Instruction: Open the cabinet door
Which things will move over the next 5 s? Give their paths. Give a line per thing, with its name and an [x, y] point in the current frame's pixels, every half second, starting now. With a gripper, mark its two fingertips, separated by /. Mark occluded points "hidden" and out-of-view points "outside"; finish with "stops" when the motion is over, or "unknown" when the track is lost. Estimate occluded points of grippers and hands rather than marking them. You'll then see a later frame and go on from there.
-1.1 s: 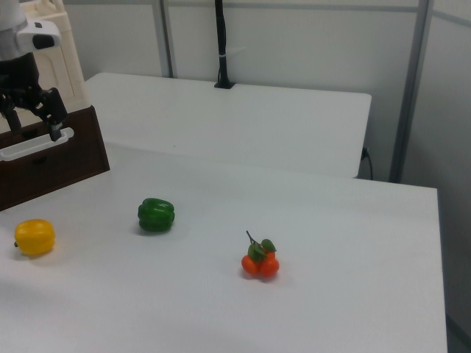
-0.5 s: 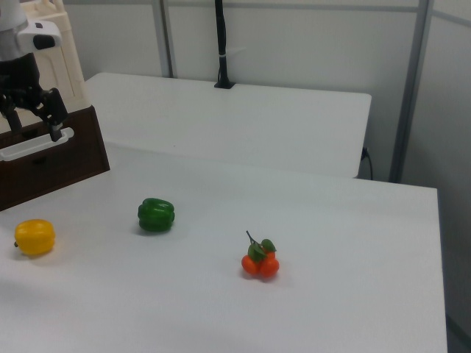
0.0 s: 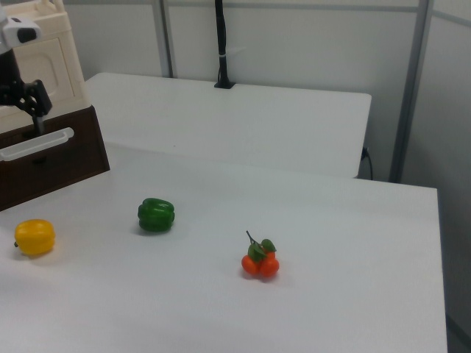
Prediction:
gripper: [41, 133]/outside [7, 120]/outside outside outside outside outside outside outside outside outside outside

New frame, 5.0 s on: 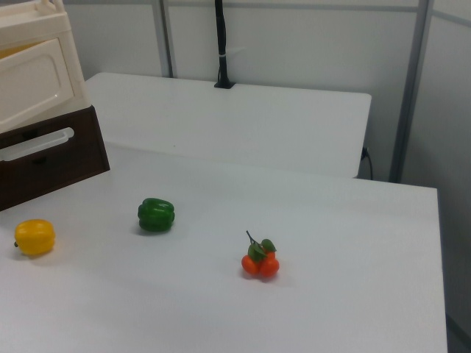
cream cabinet door: [28, 86] [45, 88] [60, 89] [63, 89] [61, 89] [58, 89] [62, 89] [65, 88] [76, 86] [86, 84] [88, 84]
gripper: outside [28, 115]/[25, 116] [70, 121]/[66, 121] [101, 109]/[96, 109] [111, 110]/[104, 110] [49, 119]/[44, 120] [30, 117]/[29, 117] [55, 113]/[53, 113] [82, 102]/[79, 102] [98, 112]/[87, 112] [84, 134]/[39, 131]

